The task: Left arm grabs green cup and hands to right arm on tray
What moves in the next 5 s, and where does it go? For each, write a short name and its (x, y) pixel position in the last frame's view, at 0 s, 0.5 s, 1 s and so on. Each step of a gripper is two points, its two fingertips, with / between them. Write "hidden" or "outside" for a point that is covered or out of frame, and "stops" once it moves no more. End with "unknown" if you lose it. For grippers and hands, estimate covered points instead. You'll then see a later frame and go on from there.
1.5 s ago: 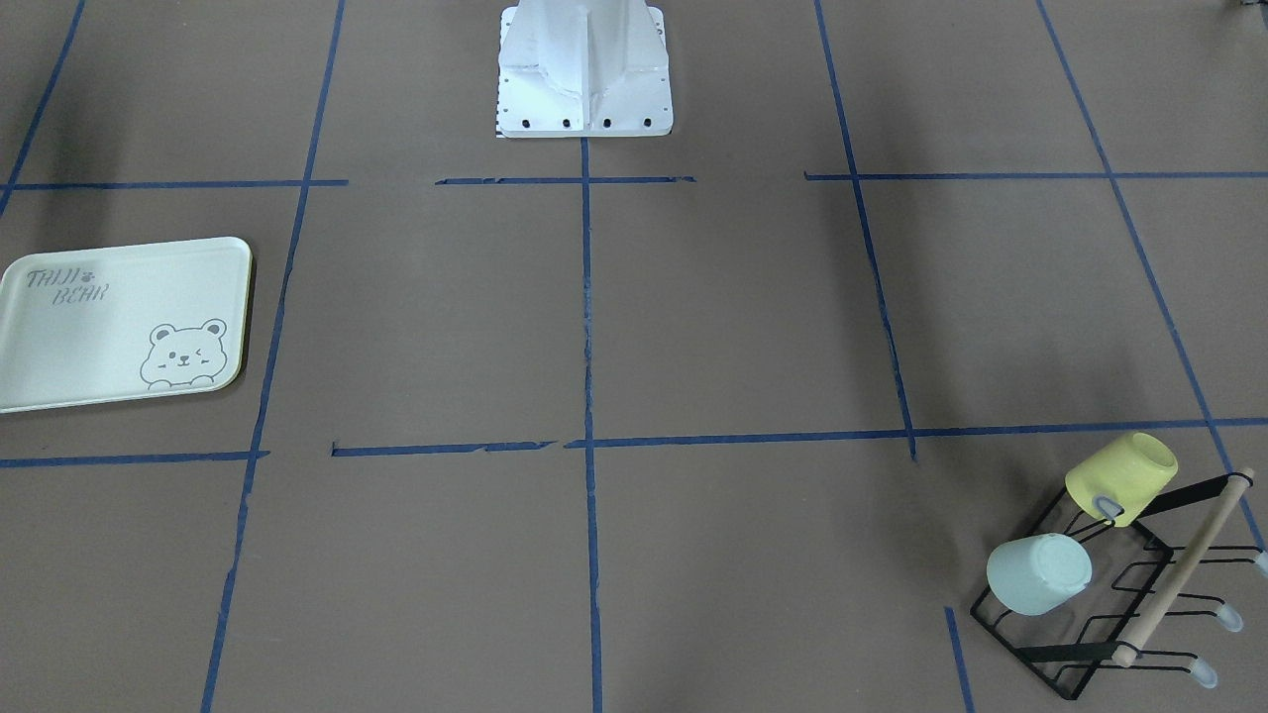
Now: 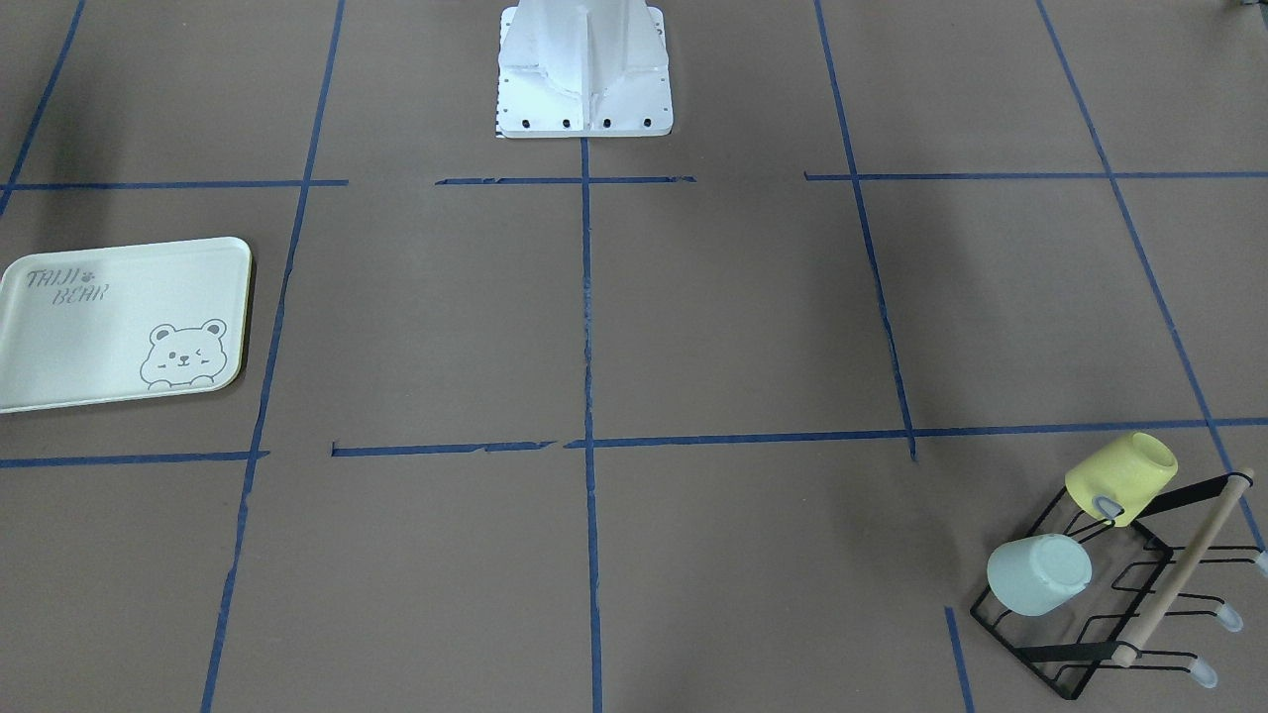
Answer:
pale green cup: (1038, 572) (1038, 572) (1038, 572) (1038, 572) (1038, 572) (1053, 565) (1071, 555) (1090, 546) (1101, 488) (1080, 418) (977, 373)
robot's left gripper: outside outside/(1226, 345) (1173, 473)/(1074, 470) (1120, 553)/(1027, 553) (1094, 564)/(1006, 563) (1090, 570)/(1004, 570) (1082, 576)/(1019, 577) (1119, 561)/(1052, 561) (1156, 472)/(1089, 470) (1120, 422)/(1065, 421) (1022, 384)/(986, 382)
robot's right gripper: outside outside outside outside outside outside outside outside outside outside (85, 251)/(19, 270)

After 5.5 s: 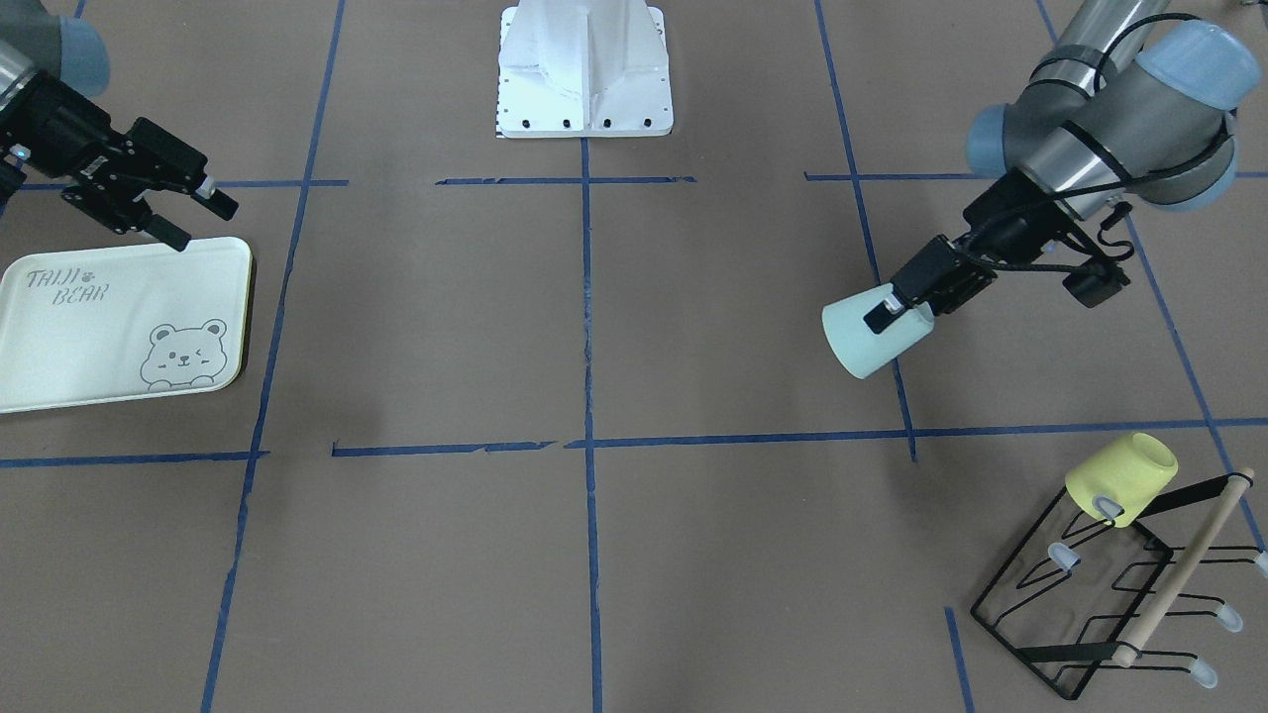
pale green cup: (878, 329) (776, 251) (700, 191) (651, 149) (628, 125) (626, 125) stops
robot's left gripper: (898, 334)/(876, 329) (784, 264)/(773, 250) (688, 188)/(682, 166) (638, 150)/(633, 126) (630, 141)/(626, 117) (628, 139)/(624, 116) (627, 140)/(623, 117) (626, 140)/(622, 116) (626, 140)/(622, 117) (626, 141)/(622, 118) (635, 152)/(629, 121)
robot's right gripper: (230, 218)/(186, 247) (339, 141)/(318, 188) (441, 73)/(445, 135) (502, 50)/(512, 112) (553, 77)/(559, 136) (583, 78)/(586, 137) (594, 77)/(595, 130) (605, 87)/(605, 117) (607, 93)/(607, 112) stops

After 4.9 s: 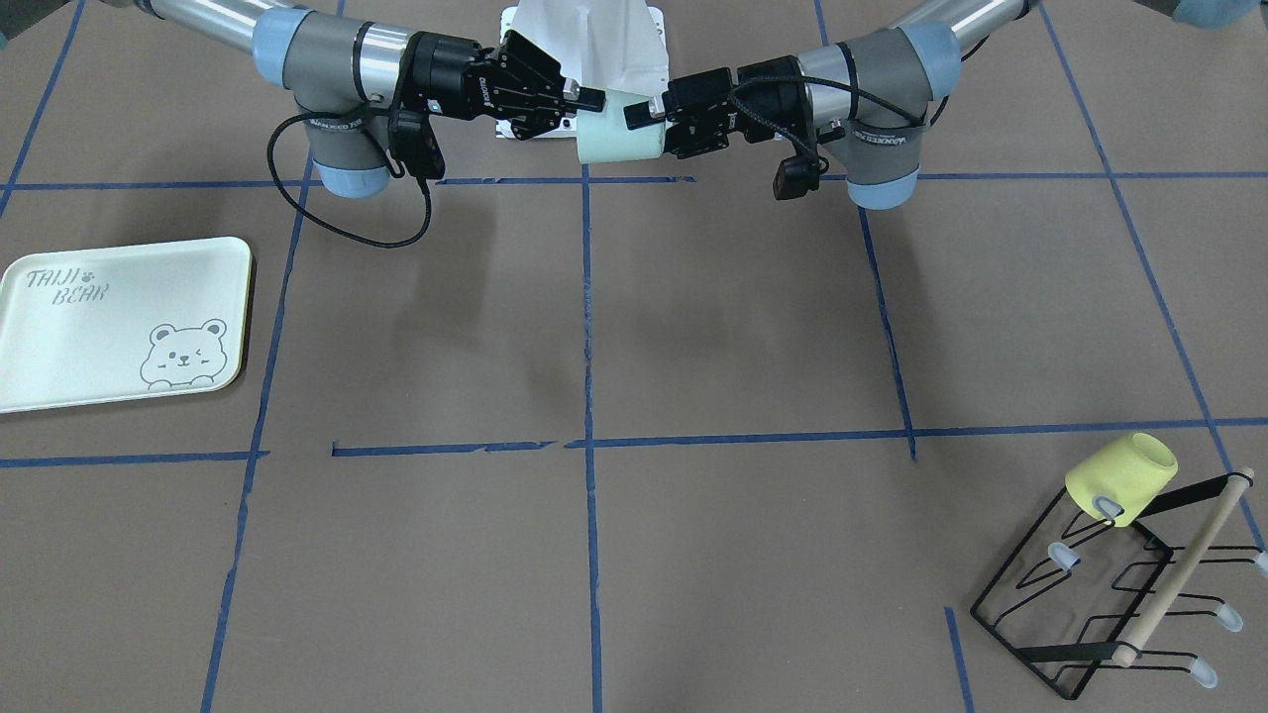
pale green cup: (620, 125) (614, 162) (608, 200) (549, 246) (400, 281) (194, 274) (140, 281) (96, 288) (61, 295) (89, 296) (105, 297)
robot's left gripper: (635, 151)/(628, 120) (655, 191)/(650, 161) (699, 290)/(685, 279) (807, 364)/(767, 370) (964, 362)/(901, 362) (1166, 294)/(1079, 286) outside/(1240, 198) outside stops
robot's right gripper: (608, 103)/(608, 105) (605, 105)/(605, 107) (606, 158)/(606, 160) (575, 258)/(573, 259) (434, 264)/(431, 264) (236, 260)/(233, 260) (69, 250)/(65, 250) (46, 261)/(43, 262) (93, 284)/(90, 284) (121, 287)/(118, 287) (153, 290)/(105, 295)

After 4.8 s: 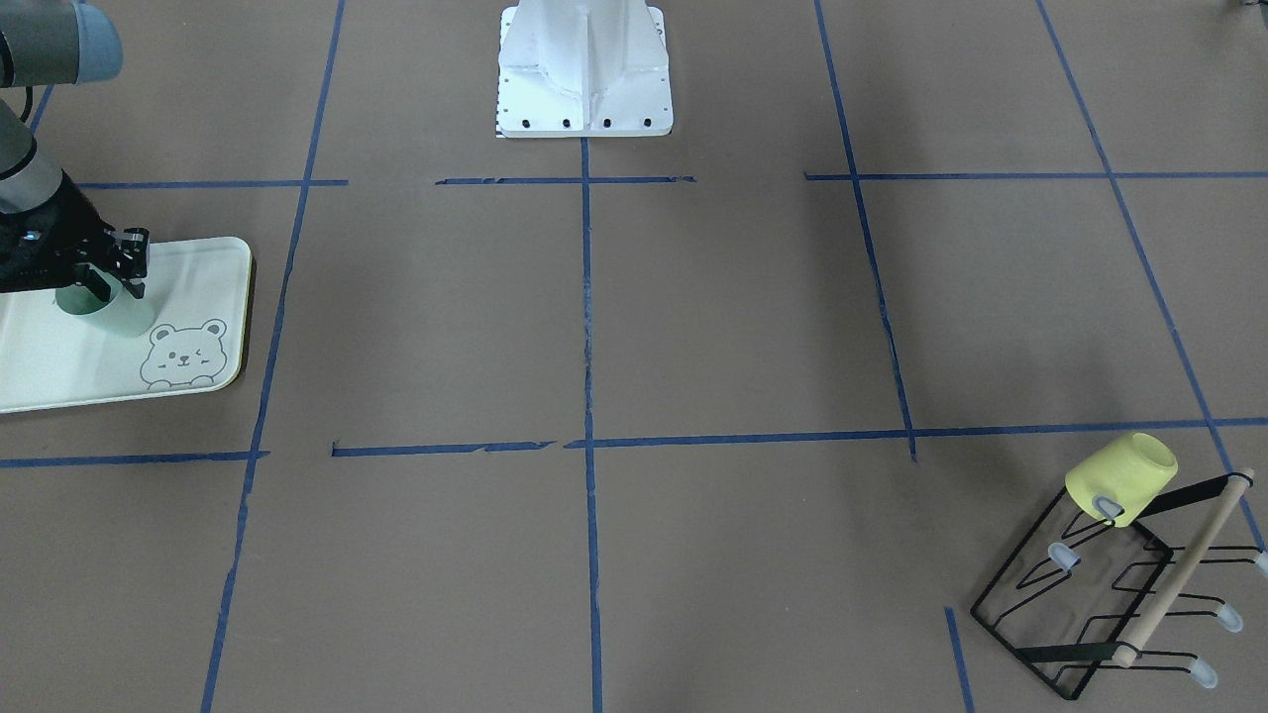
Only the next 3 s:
robot's right gripper: (139, 293)/(115, 295) (143, 275)/(67, 283) outside outside outside outside outside

